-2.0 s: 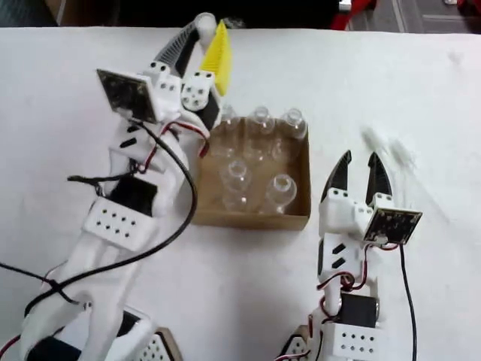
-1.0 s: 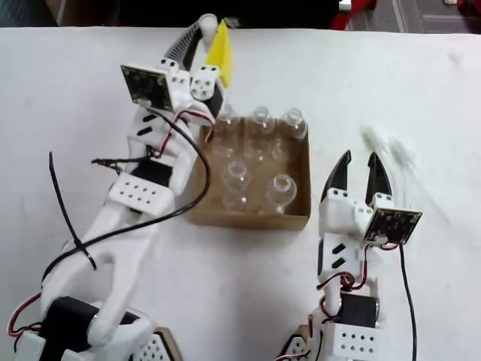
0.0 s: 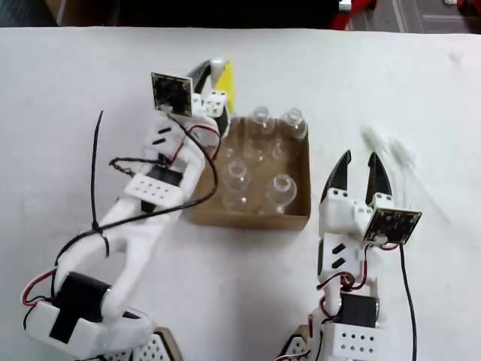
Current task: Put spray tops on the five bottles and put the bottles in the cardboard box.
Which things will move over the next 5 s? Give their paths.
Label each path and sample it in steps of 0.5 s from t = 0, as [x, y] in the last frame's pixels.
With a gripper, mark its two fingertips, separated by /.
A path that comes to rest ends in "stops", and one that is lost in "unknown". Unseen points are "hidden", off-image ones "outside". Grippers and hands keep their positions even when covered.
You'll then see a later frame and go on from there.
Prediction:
white spray top with tube: [217, 81] [221, 90] [224, 108] [225, 115] stops
left gripper: [210, 60]/[230, 59] [215, 68]/[234, 69] [221, 82]/[262, 91] [207, 114]/[248, 128] [179, 158]/[205, 175] [150, 202]/[163, 223] [133, 231]/[135, 253] [126, 240]/[124, 263] [122, 239]/[118, 259] [125, 237]/[123, 252] [133, 225]/[135, 238]

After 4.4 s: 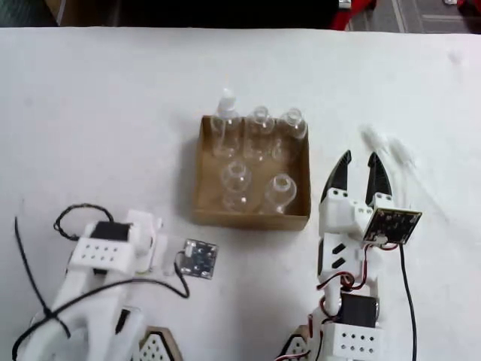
white spray top with tube: hidden hidden hidden hidden hidden [220, 86] [267, 50] [273, 51] [268, 66] [264, 82] [262, 101]
left gripper: [124, 239]/[121, 254] [131, 228]/[132, 241] [138, 216]/[144, 228] [152, 188]/[163, 198] [174, 123]/[193, 127] [219, 62]/[241, 68] [269, 26]/[287, 34] [275, 28]/[293, 34] [269, 45]/[287, 51] [265, 59]/[283, 65] [263, 78]/[279, 82]

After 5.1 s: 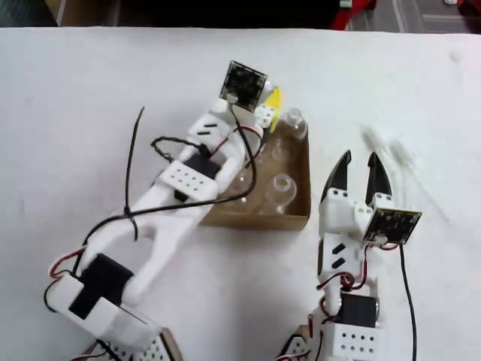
white spray top with tube: [262, 105] [261, 111] [261, 116] [260, 122] stops
left gripper: [263, 81]/[279, 86] [258, 70]/[274, 75] [253, 60]/[269, 65] [247, 49]/[265, 54] [128, 88]/[143, 89] [115, 140]/[130, 137] [119, 143]/[134, 142] [128, 149]/[141, 148] [143, 154]/[156, 156] [148, 160]/[161, 162] [149, 161]/[162, 164]
right gripper: [349, 150]/[374, 152] [349, 150]/[374, 152] [349, 150]/[374, 152] [349, 150]/[374, 152] [349, 150]/[374, 152] [349, 150]/[368, 152] [349, 150]/[359, 151] [348, 149]/[359, 150] [349, 148]/[359, 149] [359, 140]/[371, 140] [402, 102]/[414, 104]

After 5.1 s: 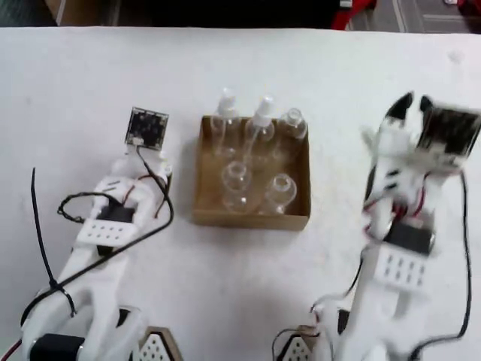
white spray top with tube: [380, 152] hidden hidden hidden hidden hidden hidden hidden hidden hidden [329, 71]
right gripper: [412, 92]/[424, 96] [394, 109]/[408, 109] [377, 126]/[392, 122] [371, 140]/[386, 133] [373, 140]/[385, 133] [385, 127]/[396, 121] [402, 109]/[414, 105] [419, 92]/[432, 89] [396, 95]/[412, 91] [364, 93]/[383, 89] [329, 63]/[350, 57]

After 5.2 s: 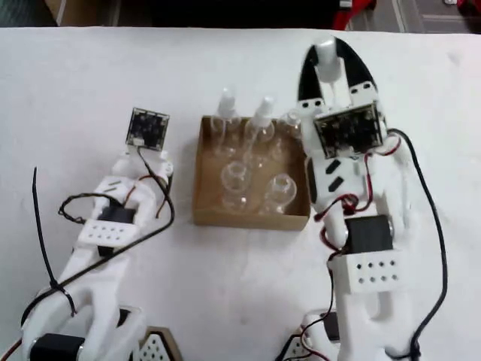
white spray top with tube: [329, 71] [315, 61] [300, 50] [297, 59] [294, 67] [292, 77] [292, 80] [294, 88] [294, 117] stops
right gripper: [314, 45]/[335, 38] [300, 36]/[320, 29] [286, 27]/[304, 21] [283, 36]/[301, 30] [279, 44]/[297, 38] [277, 54]/[294, 49] [279, 57]/[295, 51] [281, 58]/[301, 51] [303, 57]/[333, 49] [407, 46]/[434, 47] [427, 84]/[452, 85]

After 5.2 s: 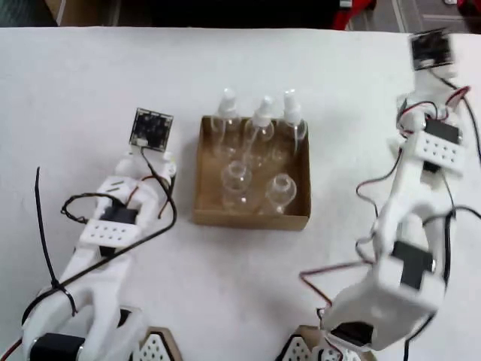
right gripper: [413, 113]/[436, 111] [397, 137]/[418, 132] [393, 148]/[413, 140] [395, 151]/[414, 141] [399, 151]/[417, 139] [397, 158]/[413, 146] [399, 161]/[411, 150] [402, 153]/[411, 146] [415, 126]/[425, 119] [435, 95]/[448, 88] [448, 84]/[463, 80]

